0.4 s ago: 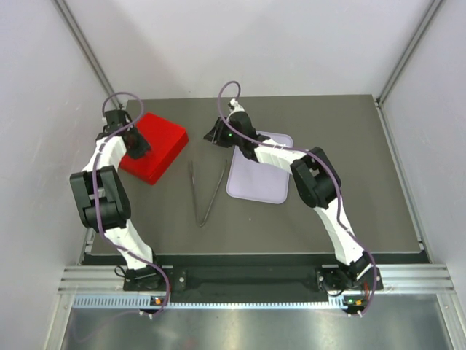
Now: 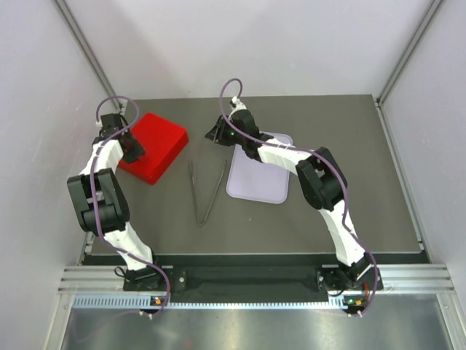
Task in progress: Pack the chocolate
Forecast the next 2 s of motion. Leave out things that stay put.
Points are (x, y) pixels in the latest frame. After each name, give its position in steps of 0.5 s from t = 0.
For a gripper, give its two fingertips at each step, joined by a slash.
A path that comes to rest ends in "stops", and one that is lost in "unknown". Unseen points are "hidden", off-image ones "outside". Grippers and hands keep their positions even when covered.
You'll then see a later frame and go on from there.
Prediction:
robot's left gripper: (139, 159)/(144, 155) (142, 154)/(147, 149) (143, 164)/(149, 160) (164, 152)/(171, 147) (210, 155)/(228, 156)
robot's right gripper: (206, 137)/(211, 138) (208, 138)/(213, 139) (209, 137)/(213, 137) (217, 142)/(226, 142) (264, 141)/(288, 141)

